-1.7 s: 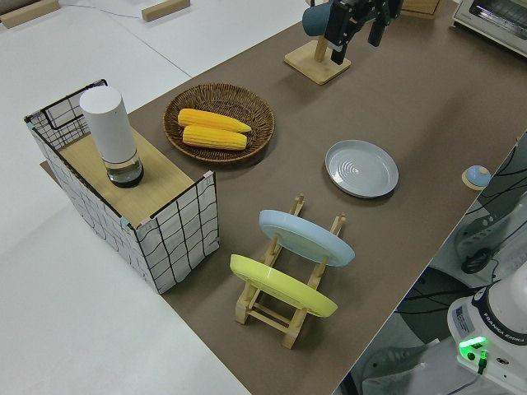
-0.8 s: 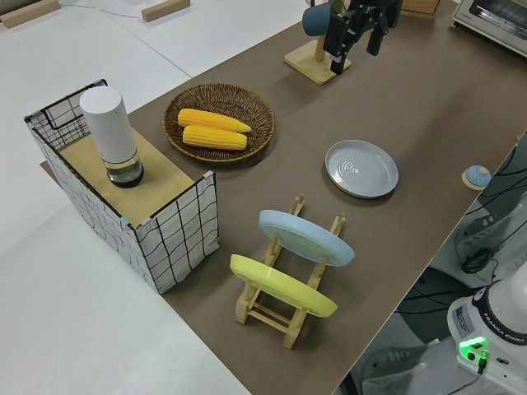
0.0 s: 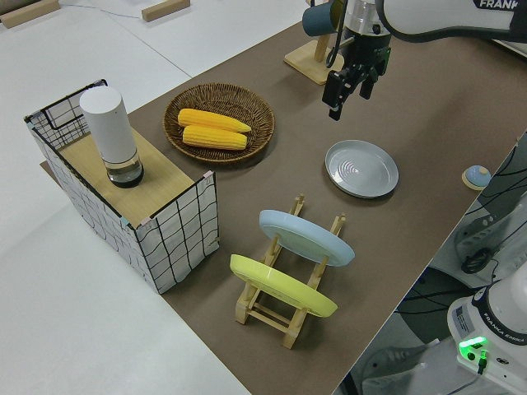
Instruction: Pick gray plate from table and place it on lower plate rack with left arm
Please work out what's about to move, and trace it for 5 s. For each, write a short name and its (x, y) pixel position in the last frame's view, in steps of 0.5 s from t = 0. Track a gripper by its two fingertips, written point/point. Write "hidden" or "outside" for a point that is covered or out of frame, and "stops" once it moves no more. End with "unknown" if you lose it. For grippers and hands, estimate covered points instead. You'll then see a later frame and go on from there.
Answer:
gray plate: (361, 169) (361, 169) (361, 169) (361, 169) (361, 169) (361, 169) (364, 168) (368, 167) (371, 167) (377, 160) (385, 152)
black robot gripper: (334, 118)/(365, 97) (337, 142)/(366, 121) (340, 166)/(367, 146) (341, 184)/(367, 164) (339, 189)/(365, 170) (338, 194)/(362, 175) (338, 193)/(355, 180) (342, 188)/(347, 184) (348, 186)/(352, 182) (355, 176)/(359, 172) (363, 165)/(366, 160)

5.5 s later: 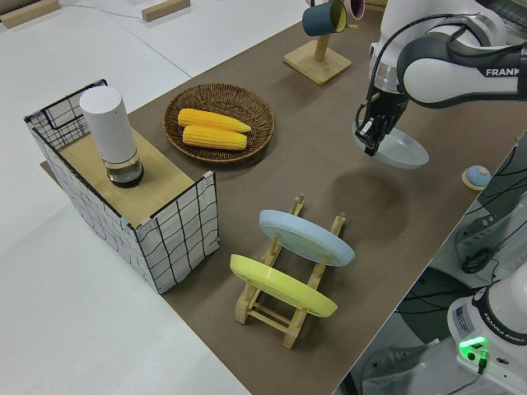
gray plate: (391, 145) (399, 128) (400, 120) (389, 127) (377, 135) (365, 142) (354, 153) (342, 168) (335, 180) (330, 190) (326, 198)
black robot gripper: (370, 154)/(373, 149) (377, 134)/(381, 129) (381, 123)/(384, 119) (378, 125)/(382, 121) (375, 127)/(378, 123) (371, 128)/(374, 126) (365, 137)/(368, 134) (358, 151)/(360, 149) (352, 165)/(354, 162) (348, 177)/(349, 173) (346, 184)/(344, 181)

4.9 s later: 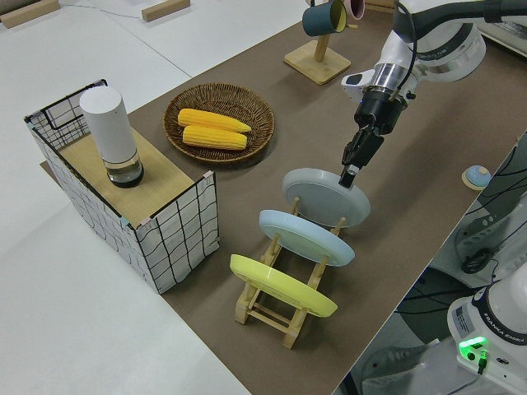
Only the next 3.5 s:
black robot gripper: (345, 186)/(346, 182) (348, 178)/(341, 178) (352, 170)/(336, 174) (358, 134)/(347, 133) (364, 93)/(360, 86) (389, 49)/(393, 37) (398, 30)/(412, 15) (399, 24)/(423, 7)

